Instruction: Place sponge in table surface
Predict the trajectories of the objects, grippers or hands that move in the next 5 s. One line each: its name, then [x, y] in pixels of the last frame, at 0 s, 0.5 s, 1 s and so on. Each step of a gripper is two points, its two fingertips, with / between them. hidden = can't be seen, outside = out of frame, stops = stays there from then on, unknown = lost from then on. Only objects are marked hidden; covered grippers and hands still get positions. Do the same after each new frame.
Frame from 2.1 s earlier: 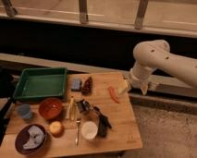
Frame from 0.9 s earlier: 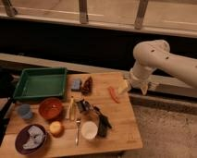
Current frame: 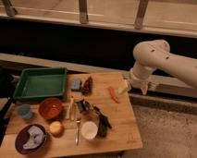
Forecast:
robot's right gripper: [121, 95]/[143, 93] [120, 92]/[143, 89] [103, 82]/[124, 75] [92, 80]/[112, 71] [89, 81]/[109, 72] [75, 81]/[93, 73] [76, 83]/[92, 77] [76, 83]/[91, 77] [73, 83]/[88, 77] stops

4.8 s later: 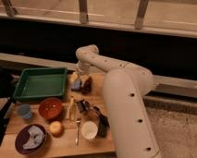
blue sponge: [76, 85] [76, 85] [76, 85] [76, 85] [77, 85] [78, 84] [78, 83] [80, 75] [82, 70] [82, 69] [78, 75]
robot's right gripper: [73, 82]/[88, 76] [73, 83]/[88, 76] [73, 82]/[87, 75] [73, 83]/[87, 76] [74, 87]/[87, 79] [76, 87]/[83, 83] [81, 82]/[82, 81] [84, 74]/[85, 74] [86, 68]/[87, 68] [87, 68]/[88, 68] [83, 74]/[84, 74]

